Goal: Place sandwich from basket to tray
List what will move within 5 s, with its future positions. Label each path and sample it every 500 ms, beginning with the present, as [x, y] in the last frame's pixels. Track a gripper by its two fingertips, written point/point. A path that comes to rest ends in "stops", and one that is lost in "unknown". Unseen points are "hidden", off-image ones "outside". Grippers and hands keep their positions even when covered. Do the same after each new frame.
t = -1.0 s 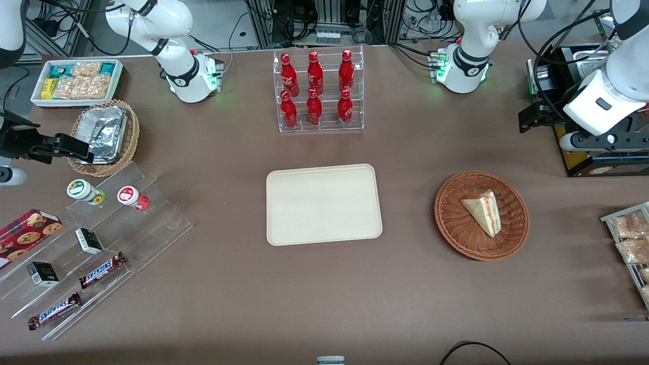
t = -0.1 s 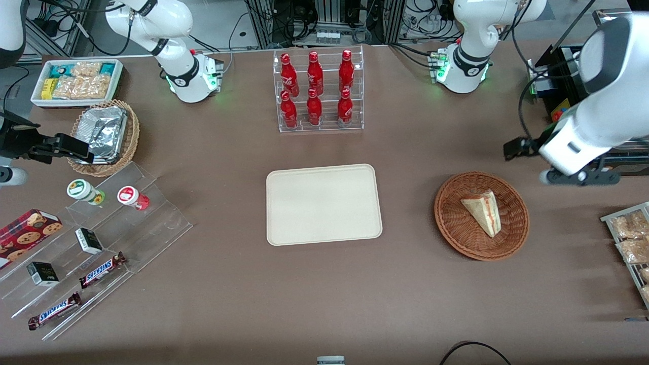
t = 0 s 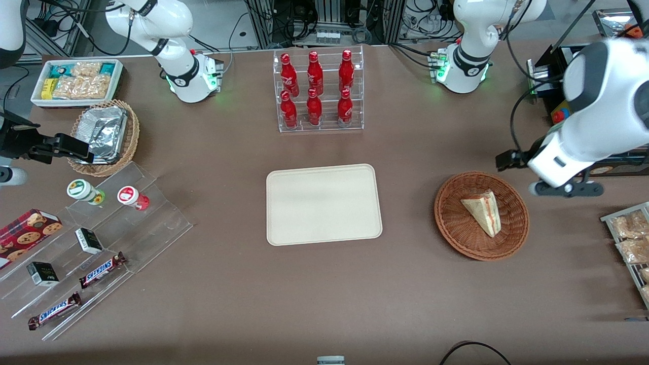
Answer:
triangular sandwich: [484, 211] [484, 211] [484, 211] [484, 211] [484, 211] [463, 211] [421, 212] [380, 213] [340, 204] [326, 201] [324, 202]
gripper: [500, 169]/[536, 169] [487, 188]/[518, 187] [487, 202]/[512, 190] [480, 211]/[500, 194] [474, 211]/[491, 198] [484, 201]/[492, 197] [452, 201]/[457, 200] [386, 199]/[391, 198] [334, 187]/[339, 187] [322, 189]/[327, 188] [323, 191]/[327, 190]

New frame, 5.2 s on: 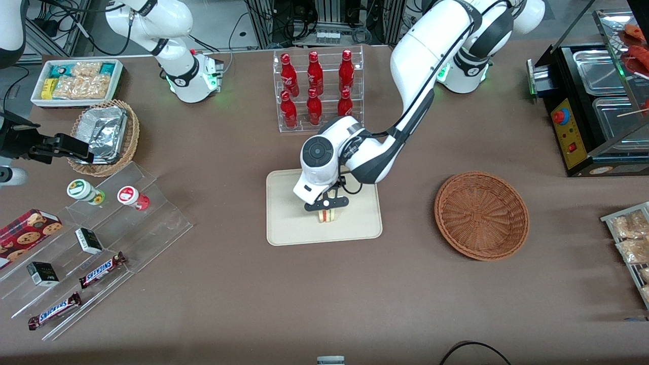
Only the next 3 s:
gripper: [323, 191]/[327, 190] [314, 193]/[333, 190] [308, 181]/[339, 176] [354, 188]/[388, 184] [424, 184]/[461, 182] [487, 159]/[527, 161] [515, 135]/[557, 136]

